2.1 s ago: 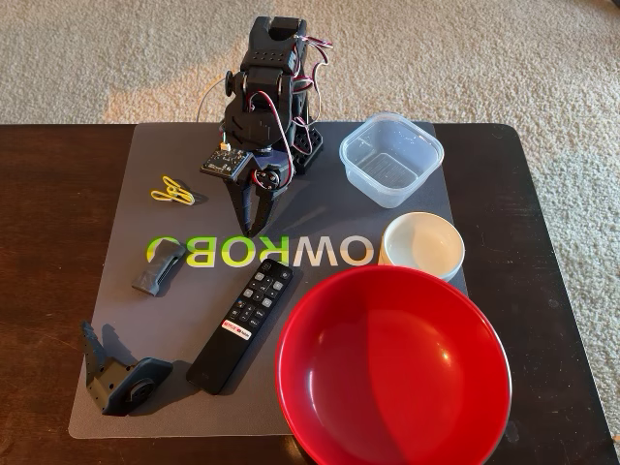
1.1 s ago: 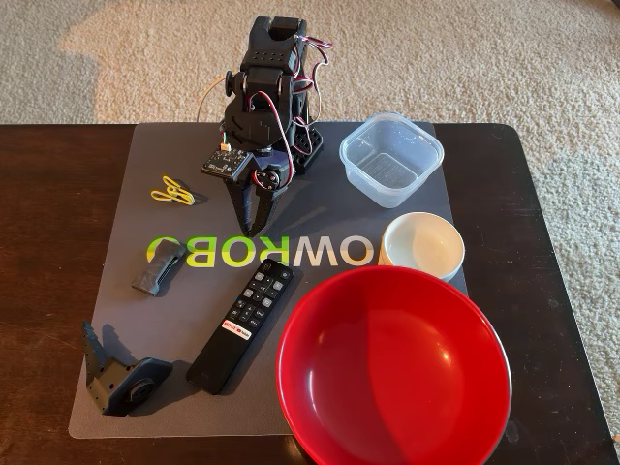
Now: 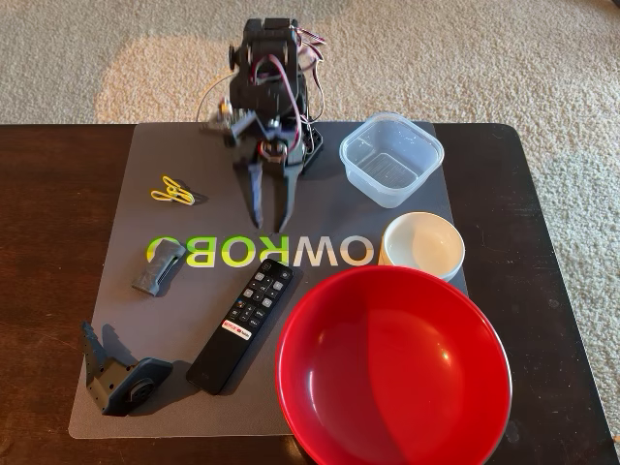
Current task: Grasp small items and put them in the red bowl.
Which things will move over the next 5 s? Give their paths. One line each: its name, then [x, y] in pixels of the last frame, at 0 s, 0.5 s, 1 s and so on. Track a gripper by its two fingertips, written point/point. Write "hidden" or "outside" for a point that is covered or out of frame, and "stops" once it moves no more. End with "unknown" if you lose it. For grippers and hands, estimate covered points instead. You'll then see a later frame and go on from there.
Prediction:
small white bowl: [421, 249] [421, 249] [421, 249] [421, 249] [423, 228] [425, 207] [419, 221] [385, 372] [388, 388] [404, 388] [404, 388]
black robot gripper: [259, 229]/[278, 232] [261, 197]/[285, 199] [313, 216]/[345, 219] [366, 235]/[405, 240] [369, 219]/[399, 221] [372, 202]/[393, 202] [368, 214]/[382, 214] [337, 339]/[350, 347] [342, 335]/[378, 352] [359, 306]/[429, 339] [318, 129]/[390, 105]

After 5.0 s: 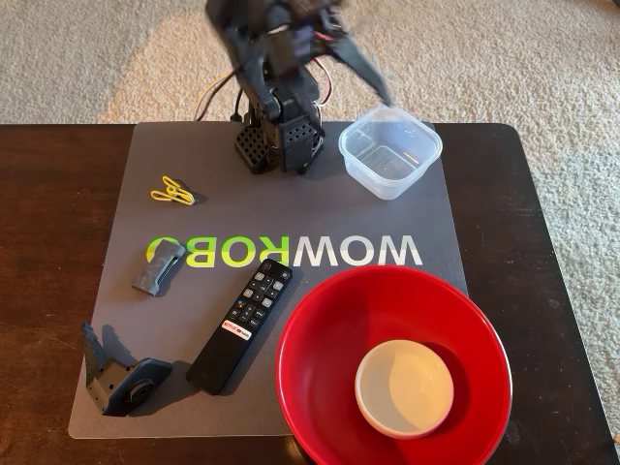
clear plastic container: [390, 152] [390, 152] [377, 167] [364, 181] [354, 193] [354, 193] [355, 194] [373, 212] [421, 290] [371, 382] [364, 388]
black robot gripper: [318, 129]/[390, 105] [342, 165]/[391, 132] [339, 177]/[387, 147] [335, 190]/[383, 162] [322, 198]/[372, 176] [285, 198]/[340, 185] [299, 213]/[335, 201] [316, 214]/[331, 211] [352, 275]/[367, 280] [312, 349]/[331, 357] [233, 315]/[276, 330]

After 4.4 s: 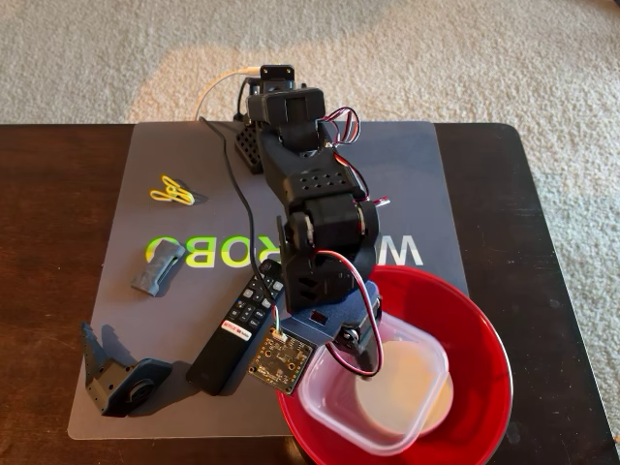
clear plastic container: [373, 381] [365, 387] [357, 392] stops
black remote control: [240, 326] [240, 326] [240, 326] [239, 326] [219, 303] [221, 288] [224, 261] [238, 265] [238, 265] [237, 265] [222, 254]
black robot gripper: [327, 356]/[342, 362] [248, 322]/[287, 335] [170, 289]/[232, 308] [191, 313]/[236, 332] [198, 319]/[217, 335] [198, 301]/[214, 320] [199, 283]/[220, 303] [204, 279]/[258, 300] [201, 246]/[250, 260] [214, 253]/[254, 270] [215, 250]/[234, 263]

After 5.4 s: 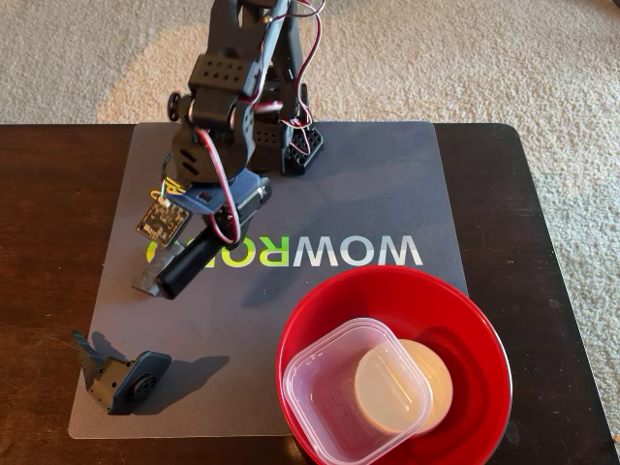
clear plastic container: [357, 392] [357, 392] [372, 385] [400, 381] [411, 380] stops
black remote control: [213, 238] [298, 273] [390, 338] [409, 328] [417, 325] stops
black plastic spare jaw part: [119, 377] [119, 377] [119, 377] [119, 377] [119, 373] [119, 366] [118, 359] [111, 351] [99, 342] [88, 333] [80, 335]
black robot gripper: [213, 229]/[233, 245] [298, 268]/[318, 281] [387, 334]/[410, 344] [385, 323]/[461, 336] [332, 326]/[415, 341] [244, 339]/[305, 355] [156, 351]/[194, 368] [101, 352]/[133, 366] [69, 344]/[104, 353] [36, 336]/[75, 340] [39, 336]/[71, 342]

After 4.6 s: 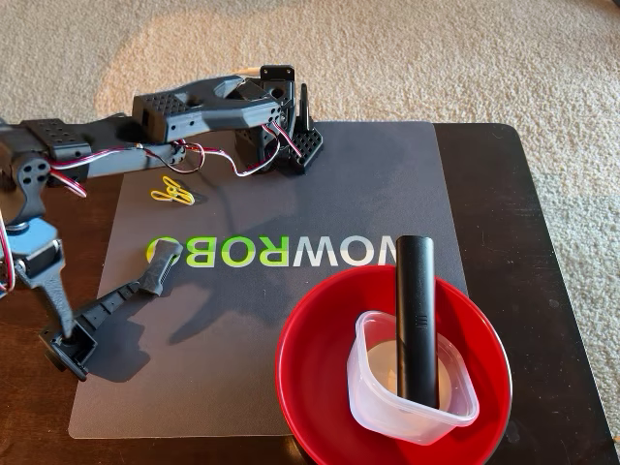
small white bowl: [404, 388] [404, 388] [404, 388] [404, 388] [404, 388] [404, 388] [404, 388] [418, 395] stops
clear plastic container: [411, 380] [411, 380] [411, 380] [411, 380] [411, 380] [412, 382] [416, 389] [427, 394] stops
black plastic spare jaw part: [85, 331] [79, 335] [72, 339] [75, 341] [125, 328] [200, 325] [312, 340] [333, 395] [333, 385] stops
black robot gripper: [29, 334]/[70, 337] [41, 336]/[71, 344] [53, 338]/[73, 350] [60, 341]/[69, 353] [113, 325]/[123, 337] [189, 323]/[200, 335] [298, 343]/[312, 355] [296, 360]/[348, 381] [230, 309]/[291, 327] [139, 260]/[195, 264] [131, 263]/[172, 269]

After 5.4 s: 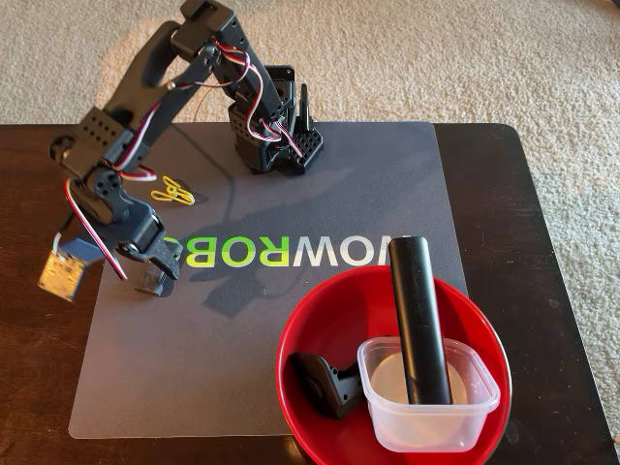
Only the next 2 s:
gray plastic clip: [159, 267] [159, 267] [162, 264] [360, 299] [353, 334]
black robot gripper: [139, 269]/[178, 279] [145, 267]/[168, 276] [151, 258]/[170, 270] [342, 294]/[365, 307] [349, 306]/[435, 353]

